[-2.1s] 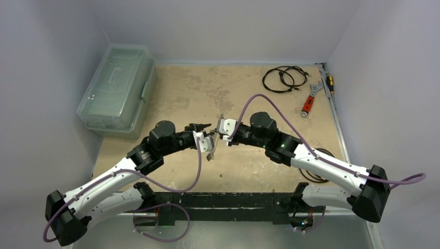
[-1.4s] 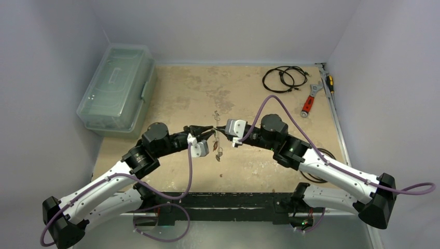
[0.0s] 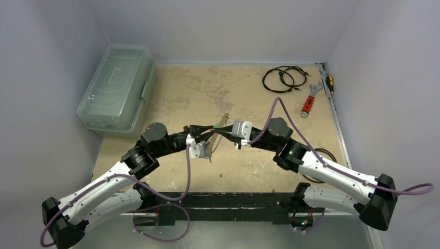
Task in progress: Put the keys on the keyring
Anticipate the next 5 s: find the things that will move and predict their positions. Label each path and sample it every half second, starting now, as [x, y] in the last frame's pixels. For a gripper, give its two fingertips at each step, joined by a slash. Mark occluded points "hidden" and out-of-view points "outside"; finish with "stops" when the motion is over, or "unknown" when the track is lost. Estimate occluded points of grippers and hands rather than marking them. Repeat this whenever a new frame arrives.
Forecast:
robot's right gripper: [212, 129]/[212, 129] [211, 131]/[211, 131] [211, 131]/[211, 130] [214, 129]/[216, 121] [213, 130]/[214, 124] [212, 129]/[212, 128] [214, 128]/[214, 128] [213, 127]/[213, 127] [212, 129]/[212, 129] [211, 129]/[211, 129] [213, 130]/[214, 124]

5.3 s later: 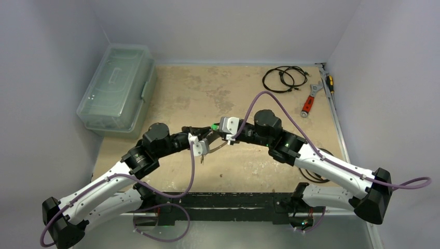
robot's left gripper: [211, 128]/[212, 129] [211, 128]/[211, 129] [212, 125]/[213, 127] [214, 124]/[214, 126] [207, 120]/[210, 130] [210, 126]/[212, 134] stops

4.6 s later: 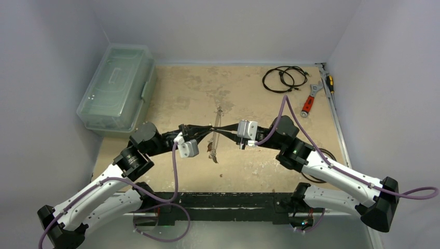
robot's right gripper: [212, 129]/[212, 129] [210, 129]/[210, 129] [210, 129]/[210, 129] [213, 131]/[215, 122] [212, 130]/[215, 120] [211, 130]/[213, 121] [211, 128]/[213, 120] [209, 130]/[210, 125] stops

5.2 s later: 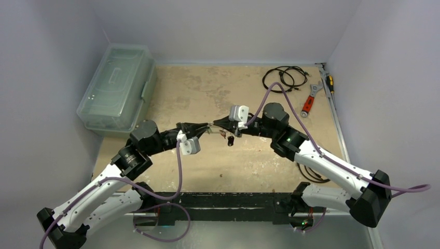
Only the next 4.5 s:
large metal keyring with keys: [211, 129] [213, 125] [213, 123] [214, 118] [214, 116] [213, 120] [212, 125] [212, 128] [212, 131] [211, 133]
key with green tag: [208, 130] [210, 123] [213, 122] [215, 120] [215, 118] [213, 123] [211, 128] [210, 132] stops
robot's left gripper: [208, 123]/[209, 126] [208, 117]/[210, 124] [209, 117]/[212, 125] [209, 115]/[212, 124] [207, 112]/[211, 120] [209, 113]/[212, 120] [212, 120]/[212, 121] [212, 125]/[212, 126] stops
robot's right gripper: [213, 122]/[213, 122] [216, 118]/[216, 118] [216, 117]/[216, 117] [219, 110]/[219, 110] [218, 110]/[218, 110] [213, 117]/[213, 117] [213, 120]/[213, 120] [213, 124]/[214, 118] [212, 127]/[213, 124] [212, 127]/[212, 127]

